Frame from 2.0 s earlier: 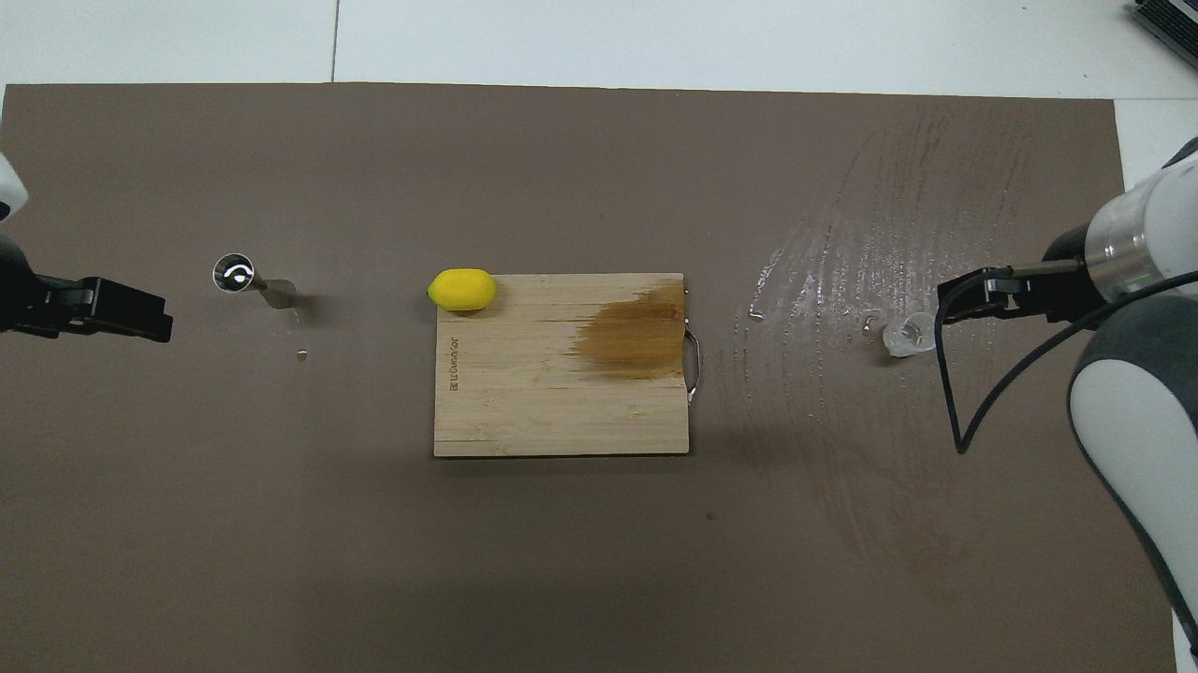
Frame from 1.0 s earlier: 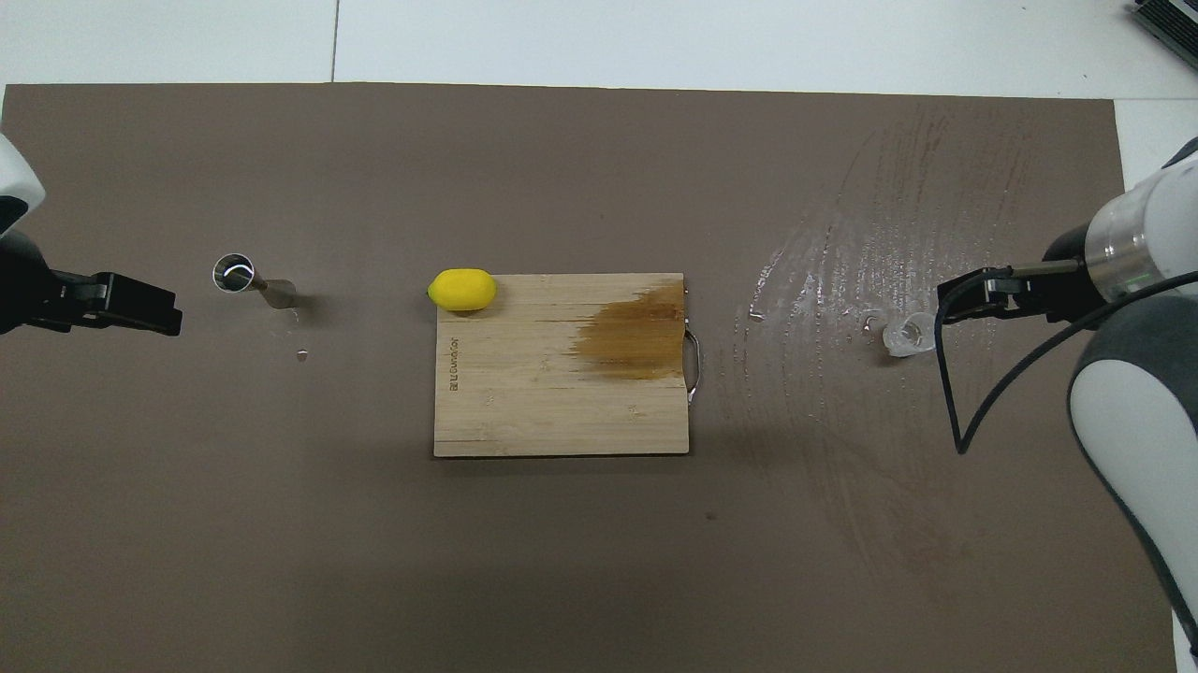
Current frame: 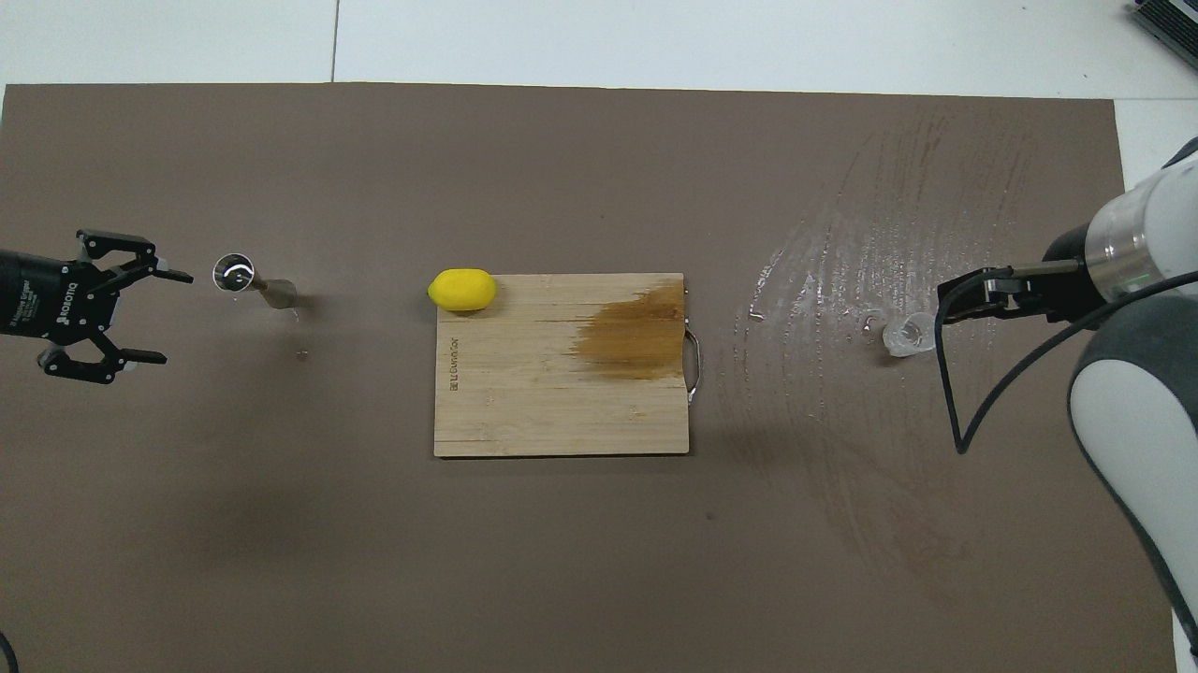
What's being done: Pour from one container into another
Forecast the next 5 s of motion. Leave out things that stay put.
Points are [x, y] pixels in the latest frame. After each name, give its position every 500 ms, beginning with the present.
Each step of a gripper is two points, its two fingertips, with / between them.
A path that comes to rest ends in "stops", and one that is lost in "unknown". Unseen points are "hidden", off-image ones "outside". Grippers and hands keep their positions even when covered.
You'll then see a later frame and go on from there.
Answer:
metal jigger: [255, 282] [255, 282] [255, 282] [255, 282] [252, 279] [268, 258] [371, 244] [536, 298] [628, 342] stops
robot's left gripper: [184, 279]/[160, 353] [189, 257]/[217, 324] [187, 246]/[228, 299] [203, 232]/[248, 277] [221, 237]/[246, 261] [233, 231]/[258, 257] [328, 185]/[352, 222] [547, 254]/[570, 292] [632, 310]/[653, 346] stops
robot's right gripper: [1048, 310]/[949, 311] [1048, 310]/[949, 311] [1048, 310]/[949, 311] [1048, 310]/[949, 311] [1048, 310]/[949, 311] [1048, 310]/[949, 311] [1048, 310]/[949, 311] [1060, 299]/[968, 294] [1040, 321]/[970, 267] [999, 338]/[961, 275] [980, 367]/[960, 304]

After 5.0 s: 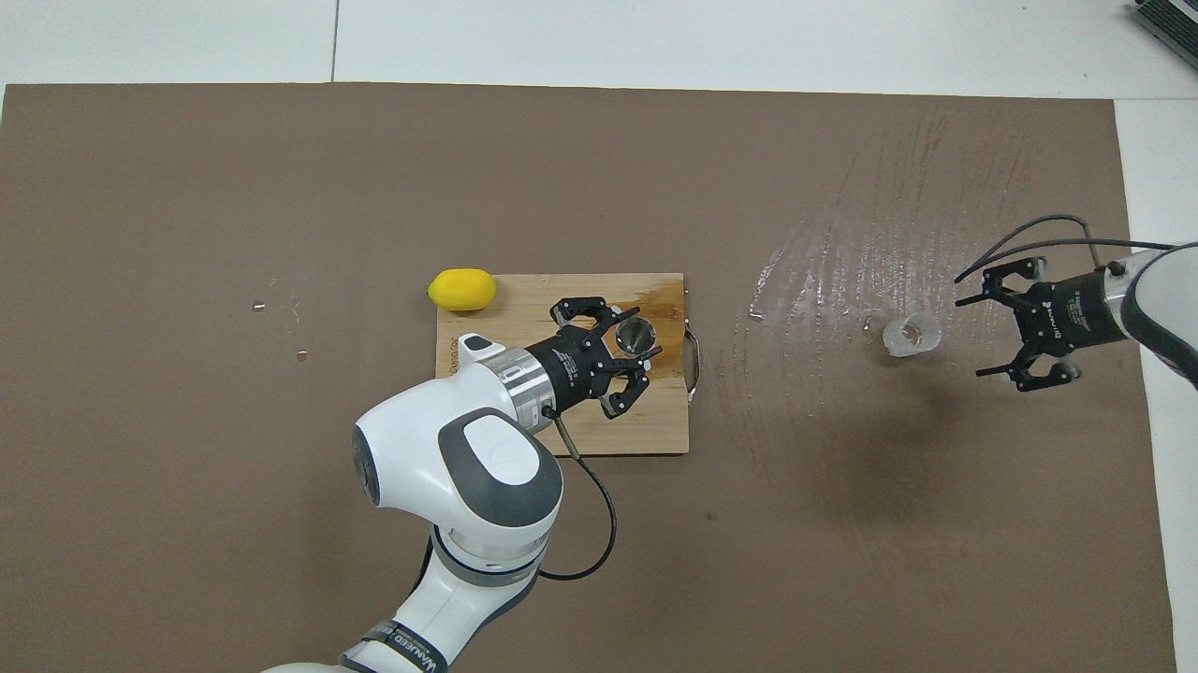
small clear cup: [910, 335] [910, 335] [910, 335] [910, 335] [910, 335] [911, 336] [909, 334] [903, 328] [898, 322] [850, 319] [761, 318]
robot's left gripper: [636, 310]/[656, 344] [615, 294]/[653, 358] [614, 273]/[655, 344] [529, 199]/[566, 280] [331, 121]/[352, 210] [181, 129]/[168, 215] [122, 199]/[62, 259] [181, 280]/[83, 294] [161, 320]/[54, 326] [149, 325]/[39, 331] [150, 326]/[40, 332]
robot's right gripper: [980, 368]/[960, 305] [970, 387]/[957, 329] [940, 372]/[931, 315] [925, 371]/[917, 316] [918, 367]/[912, 320] [915, 362]/[911, 314] [911, 362]/[908, 314] [897, 355]/[895, 314] [895, 348]/[893, 314] [830, 336]/[827, 299] [747, 342]/[744, 303]

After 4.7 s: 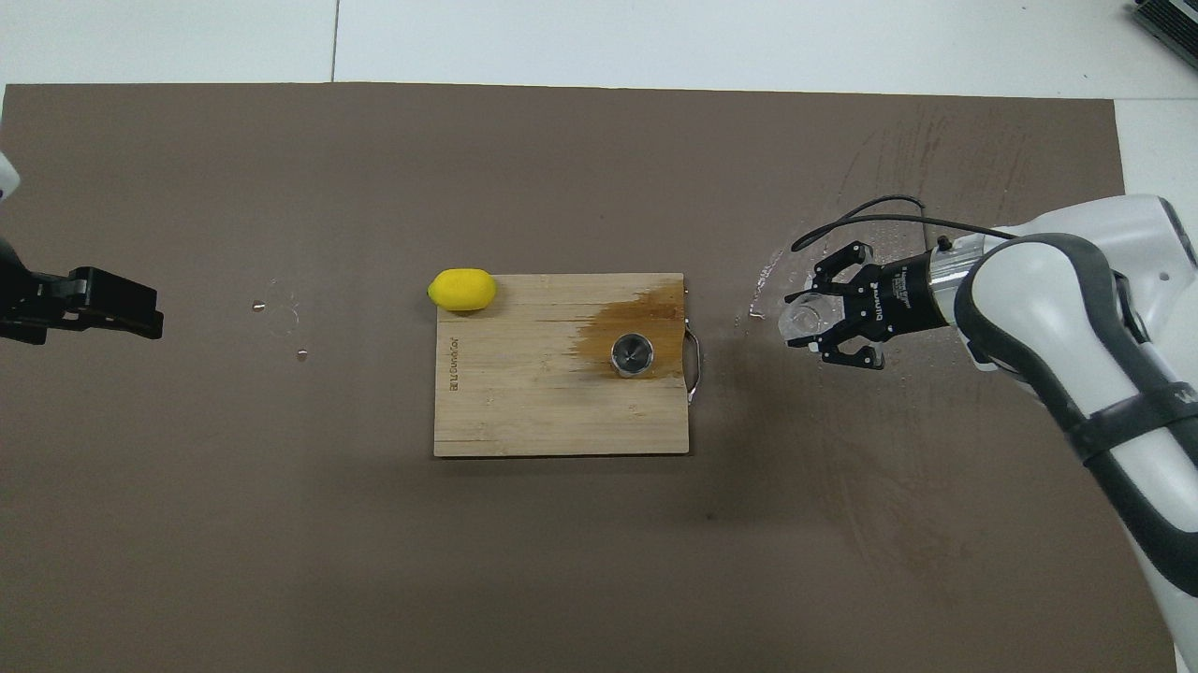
small clear cup: [809, 318] [720, 318] [691, 320] [678, 322] hidden [676, 328] [675, 329] [674, 329] [675, 328] [676, 327] hidden
robot's right gripper: [787, 341]/[784, 304] [708, 343]/[706, 304] [673, 343]/[671, 302] [678, 344]/[671, 304] [670, 349]/[658, 310] [670, 356]/[650, 320] [672, 352]/[649, 318] [673, 351]/[647, 317] [668, 356]/[647, 320] [667, 354]/[652, 315] [679, 347]/[672, 307]

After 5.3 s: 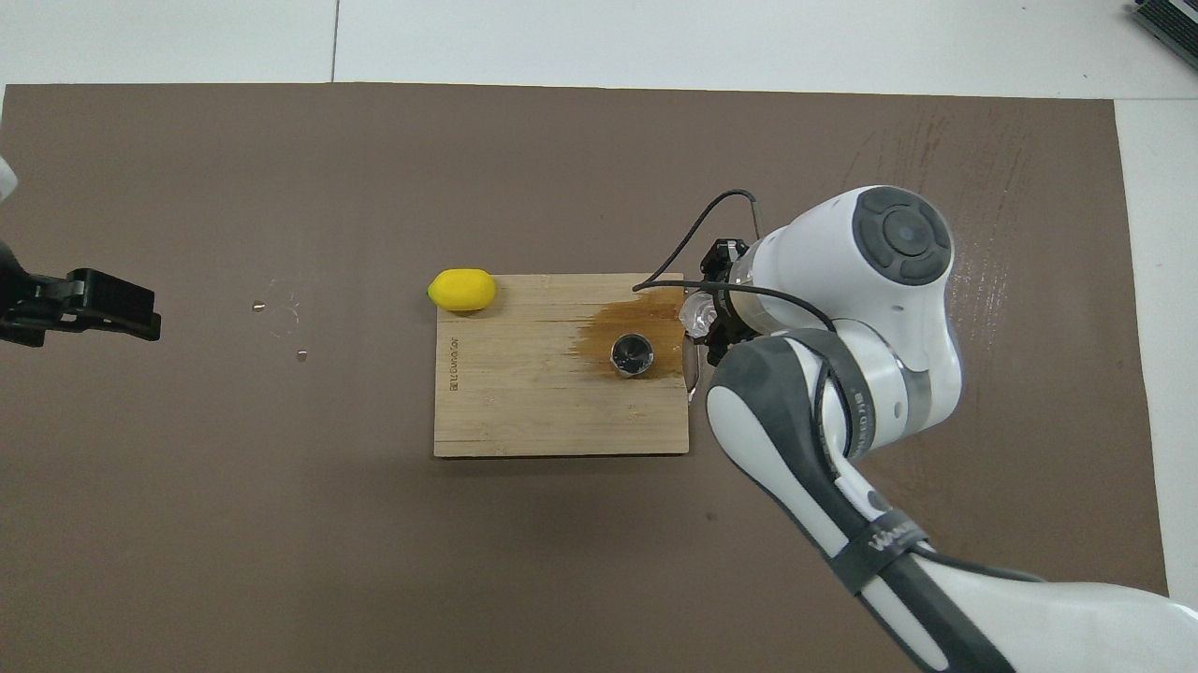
small clear cup: [702, 314] [770, 297] [834, 305] [871, 324] [880, 333] stops
robot's right gripper: [703, 337]/[700, 298] [752, 320]/[753, 282] [816, 328]/[817, 292] [853, 343]/[853, 308] [862, 350]/[861, 316] [864, 356]/[863, 314] [882, 365]/[882, 302] [913, 370]/[909, 307] [953, 374]/[930, 315] [984, 367]/[939, 326] [996, 344]/[937, 320]

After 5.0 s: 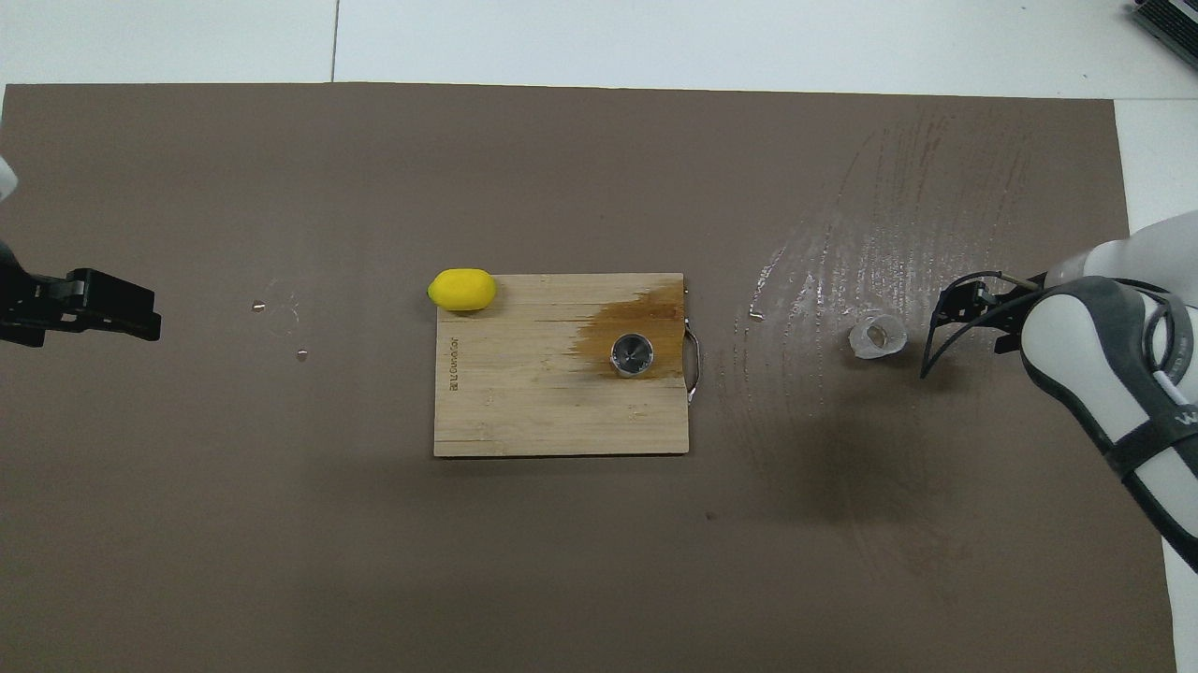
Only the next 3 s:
robot's right gripper: [996, 344]/[936, 319] [969, 308]/[901, 296] [994, 290]/[912, 286] [1037, 279]/[939, 276] [1035, 314]/[934, 309] [1035, 317]/[934, 315] [1044, 317]/[942, 315]

